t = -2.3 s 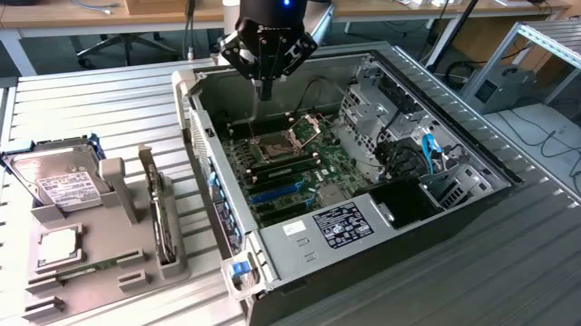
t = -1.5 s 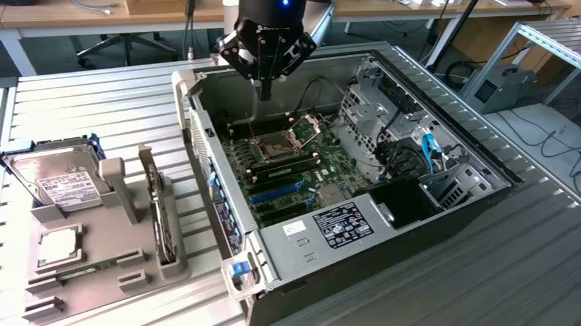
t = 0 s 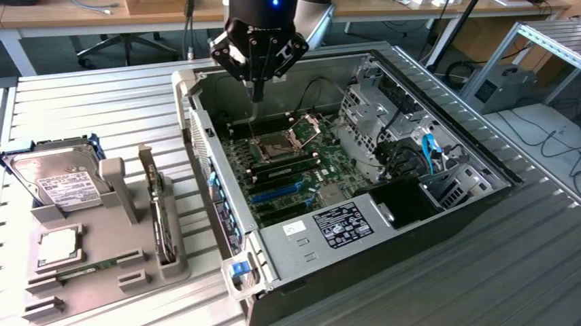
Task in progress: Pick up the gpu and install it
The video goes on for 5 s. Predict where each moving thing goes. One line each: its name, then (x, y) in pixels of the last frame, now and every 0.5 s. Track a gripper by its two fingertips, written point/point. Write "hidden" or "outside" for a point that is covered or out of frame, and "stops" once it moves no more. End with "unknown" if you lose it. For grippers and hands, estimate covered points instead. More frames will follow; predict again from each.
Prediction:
gripper: (257, 97)/(256, 97) (255, 98)/(255, 98) (254, 98)/(253, 98) (252, 98)/(252, 98) (251, 98)/(251, 98) (250, 99)/(249, 99) (249, 99)/(248, 99) stops

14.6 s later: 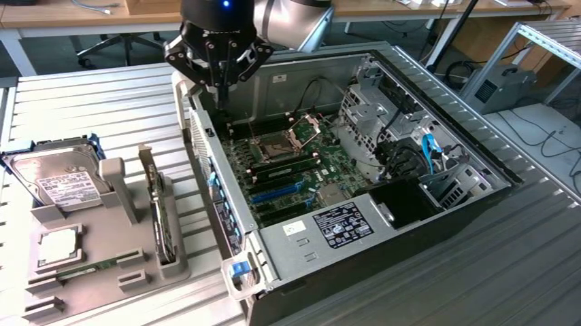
gripper: (223, 103)/(223, 103) (222, 103)/(221, 104) (221, 104)/(220, 104) (219, 104)/(219, 104) (218, 104)/(217, 104) (216, 104)/(216, 104) (215, 105)/(214, 105) (213, 105)/(213, 105) stops

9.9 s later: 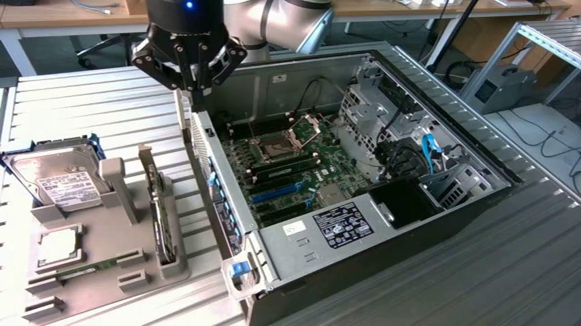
gripper: (199, 107)/(199, 107) (198, 108)/(197, 108) (196, 108)/(196, 108) (195, 108)/(195, 108) (194, 108)/(193, 108) (192, 109)/(192, 109) (191, 109)/(190, 109) (189, 109)/(189, 109) stops

